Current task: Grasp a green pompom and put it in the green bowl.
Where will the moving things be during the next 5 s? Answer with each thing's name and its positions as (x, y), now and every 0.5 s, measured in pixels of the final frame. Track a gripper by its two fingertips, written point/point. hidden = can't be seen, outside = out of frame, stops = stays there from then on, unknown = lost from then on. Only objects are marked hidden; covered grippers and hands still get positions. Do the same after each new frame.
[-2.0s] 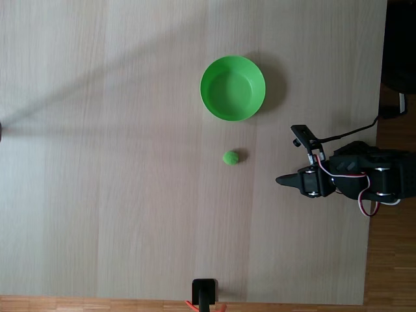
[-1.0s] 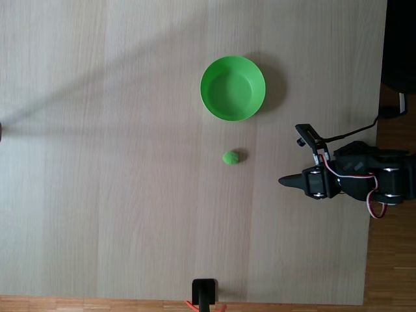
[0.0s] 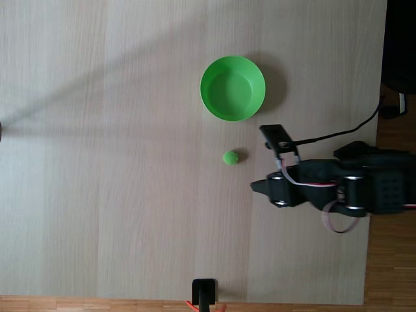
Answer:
green pompom: (231, 158) (231, 158) (231, 158) (233, 159) (235, 159) (236, 158) (238, 153) (240, 142) (243, 122) (246, 102) (231, 106)
gripper: (252, 184)/(252, 184) (240, 160)/(228, 159) (239, 158)/(216, 157) (242, 158)/(220, 156) (241, 157)/(225, 156) (241, 157)/(230, 156) (239, 154)/(237, 154) (239, 136)/(238, 136) (256, 102)/(254, 101) (250, 94)/(245, 91) (251, 95)/(224, 78)

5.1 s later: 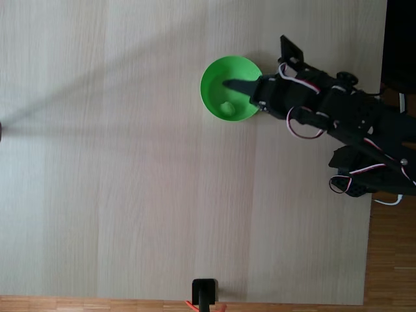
gripper: (248, 99)/(221, 83) (259, 128)/(243, 123) (274, 163)/(274, 163) (276, 187)/(276, 187) (277, 183)/(277, 183) (276, 173)/(276, 173) (276, 172)/(276, 172) (278, 167)/(278, 167) stops

